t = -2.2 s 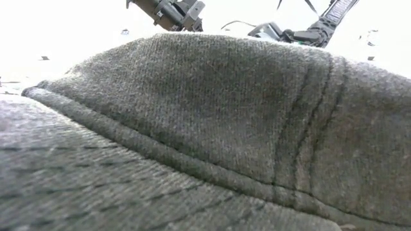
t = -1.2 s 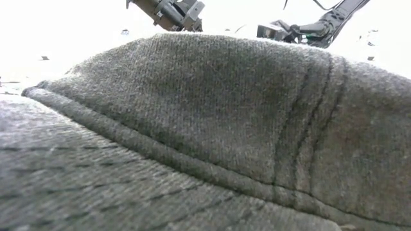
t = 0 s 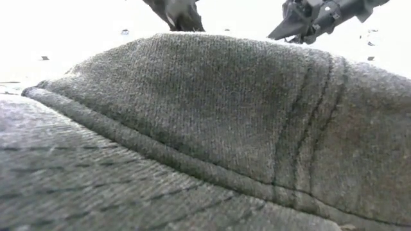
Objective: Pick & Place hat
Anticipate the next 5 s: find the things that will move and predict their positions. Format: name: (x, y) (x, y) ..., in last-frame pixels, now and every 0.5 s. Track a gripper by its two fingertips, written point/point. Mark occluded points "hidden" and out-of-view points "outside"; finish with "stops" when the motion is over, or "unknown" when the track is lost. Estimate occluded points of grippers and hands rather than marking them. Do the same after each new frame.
dark grey baseball cap: (218, 138) (218, 138) (218, 138) (218, 138) (218, 138) (218, 138) (218, 138) (218, 138) (218, 138) (229, 150) (240, 153)
robot's left gripper: (217, 49)/(217, 49) (238, 109)/(239, 109) (238, 91)/(238, 91) (242, 82)/(242, 82) (243, 121)/(243, 121) (234, 63)/(234, 63) (212, 33)/(213, 28) outside outside outside (21, 172)/outside
robot's right gripper: (266, 41)/(267, 59) (268, 52)/(269, 69) (267, 52)/(268, 69) (267, 52)/(268, 69) (266, 49)/(267, 68) (266, 50)/(268, 68) (270, 42)/(268, 64) (273, 39)/(269, 62) (275, 51)/(272, 74) (282, 62)/(277, 86) (296, 32)/(281, 65)

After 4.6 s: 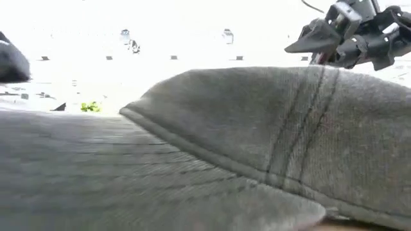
dark grey baseball cap: (231, 153) (243, 153) (253, 150) (263, 147) (269, 145) (281, 142) (286, 144) (312, 141) (338, 138) (354, 93) (366, 37)
robot's left gripper: outside (13, 175)/outside outside/(26, 196) (113, 168)/(159, 122) (99, 177)/(139, 146) (150, 159)/(183, 133) (164, 98)/(192, 71) (181, 131)/(210, 109) (207, 145)/(237, 119) (282, 92)/(292, 75) (295, 5)/(295, 4)
robot's right gripper: (283, 51)/(275, 77) (298, 26)/(282, 60) (308, 7)/(286, 46) outside/(287, 36) outside/(289, 34) outside/(290, 33) stops

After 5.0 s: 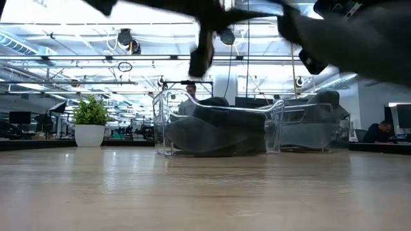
dark grey baseball cap: (366, 37) (258, 23) (253, 42) (248, 47) (237, 32) (221, 42) (216, 76) (225, 94) (231, 105) (231, 105) (229, 108)
stack of dark grey caps: (218, 130) (218, 130) (218, 130) (218, 130) (218, 130) (218, 130) (219, 130) (224, 131) (227, 132) stops
robot's left gripper: (295, 5)/(295, 4) outside (198, 21)/(198, 21) (200, 3)/(200, 2) outside (164, 6)/(165, 6) (169, 43)/(169, 43) (178, 73)/(178, 73) (180, 96)/(181, 94) (182, 93)/(190, 76) (179, 78)/(190, 46)
robot's right gripper: outside/(291, 32) outside/(295, 8) outside/(295, 9) (281, 43)/(279, 70) (287, 35)/(284, 63) (305, 17)/(296, 50) (308, 14)/(297, 47) stops

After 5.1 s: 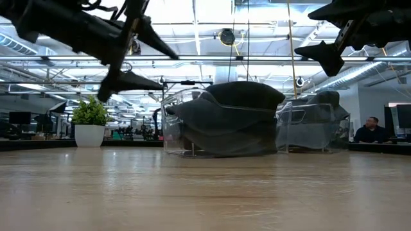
dark grey baseball cap: (229, 110) (229, 110) (229, 110) (241, 110) (232, 108) stops
robot's left gripper: (169, 83)/(182, 53) (174, 52)/(184, 23) (192, 63)/(193, 62) (203, 121)/(203, 121) (206, 62)/(206, 62) outside (104, 2)/outside (97, 37)/(95, 34) (99, 40)/(97, 37) stops
robot's right gripper: (308, 15)/(297, 48) (308, 15)/(297, 48) (308, 16)/(297, 48) (308, 16)/(297, 48) (308, 17)/(297, 49) outside outside/(331, 2) (334, 22)/(317, 38) (328, 36)/(315, 48) (329, 55)/(315, 63) (329, 53)/(315, 65)

